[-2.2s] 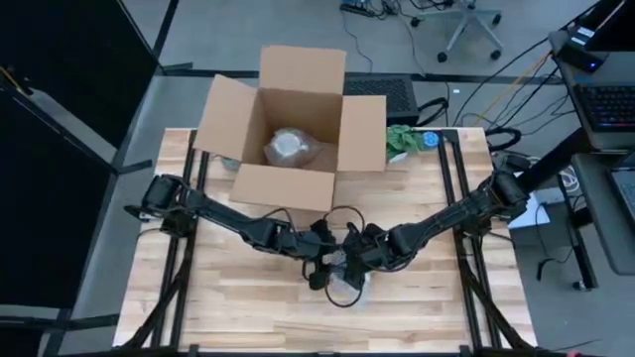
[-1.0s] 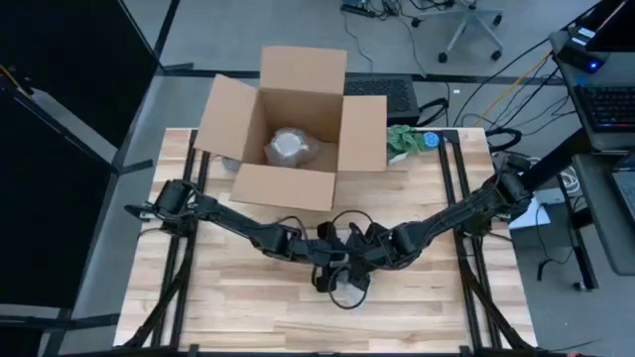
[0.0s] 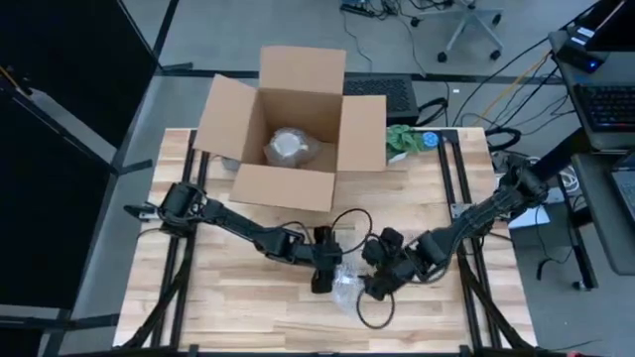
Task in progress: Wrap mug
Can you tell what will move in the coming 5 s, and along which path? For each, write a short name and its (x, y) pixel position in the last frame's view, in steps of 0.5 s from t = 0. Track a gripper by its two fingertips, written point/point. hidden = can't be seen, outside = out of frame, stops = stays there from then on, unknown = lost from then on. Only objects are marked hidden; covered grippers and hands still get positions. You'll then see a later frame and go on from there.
bubble wrap sheet: (344, 282) (343, 282) (344, 282) (345, 281) (343, 279) (340, 277) (337, 275) (335, 273) (333, 269) (333, 266) (334, 271)
left gripper: (344, 265)/(344, 261) (344, 265)/(344, 261) (348, 267)/(348, 263) (349, 266)/(349, 261) (345, 267)/(346, 262) (340, 269)/(342, 262) (336, 270)/(339, 262) (332, 268)/(337, 251) (328, 252)/(330, 237) (327, 235)/(322, 220) (337, 256)/(338, 236)
right gripper: (361, 258)/(358, 278) (353, 266)/(349, 292) (351, 266)/(347, 291) (352, 270)/(349, 282) (348, 276)/(347, 279) stops

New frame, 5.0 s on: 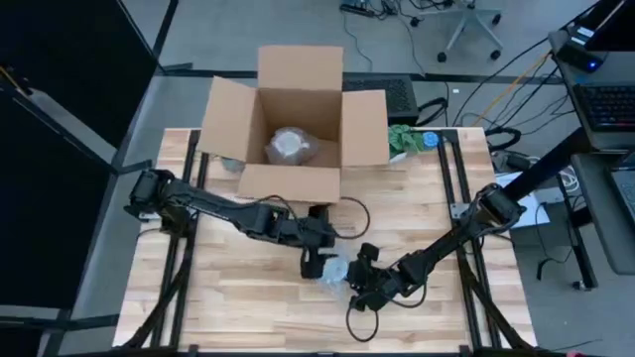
left gripper: (337, 256)/(338, 236) (333, 263)/(337, 249) (331, 263)/(334, 255) (335, 266)/(337, 261) (335, 267)/(337, 262) (327, 259)/(329, 251) (317, 250)/(318, 238) (316, 239)/(314, 226) (326, 228)/(320, 217) (331, 265)/(332, 246) (331, 264)/(334, 250)

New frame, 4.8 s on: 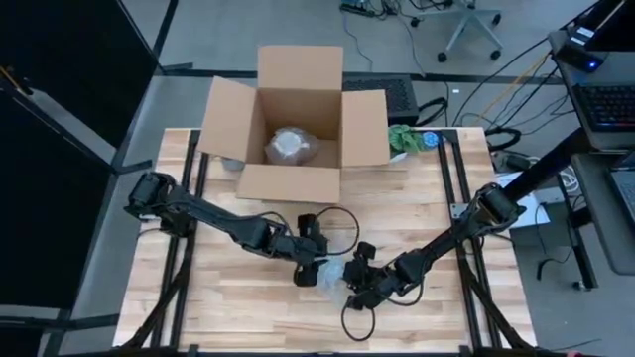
left gripper: (329, 261)/(331, 250) (332, 269)/(338, 249) (332, 273)/(337, 254) (332, 269)/(336, 253) (332, 263)/(335, 255) (333, 264)/(335, 258) (334, 265)/(336, 259) (334, 265)/(336, 259) (337, 275)/(340, 255) (333, 266)/(339, 246) (333, 267)/(338, 249)

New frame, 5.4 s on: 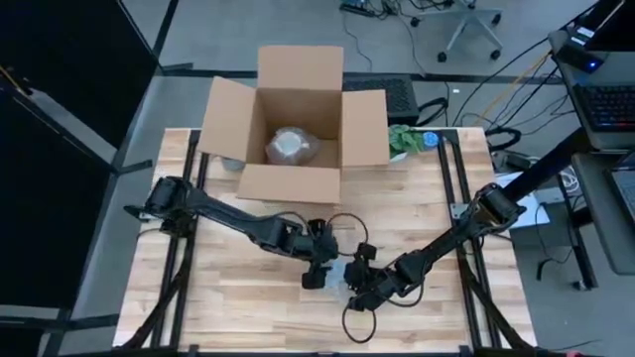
left gripper: (332, 269)/(336, 251) (333, 268)/(336, 254) (334, 267)/(336, 257) (334, 265)/(336, 258) (335, 269)/(338, 253) (335, 268)/(338, 253) (336, 266)/(338, 256) (335, 264)/(338, 253) (336, 258)/(338, 242) (332, 279)/(339, 261) (328, 294)/(339, 275)

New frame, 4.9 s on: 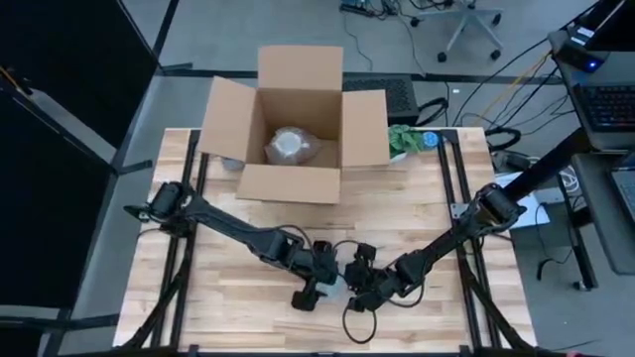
left gripper: (328, 296)/(339, 276) (328, 293)/(339, 275) (330, 292)/(339, 276) (330, 291)/(339, 274) (330, 290)/(339, 272) (330, 280)/(337, 266) (332, 273)/(337, 263) (333, 270)/(337, 261) (333, 266)/(337, 254) (333, 271)/(338, 258) (332, 278)/(338, 265)

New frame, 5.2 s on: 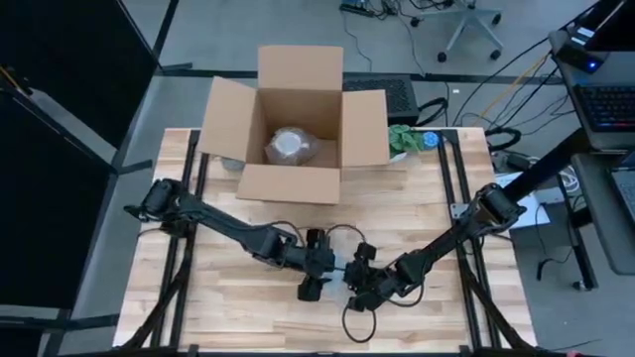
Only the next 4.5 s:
left gripper: (331, 281)/(338, 268) (334, 276)/(339, 263) (333, 271)/(338, 257) stops

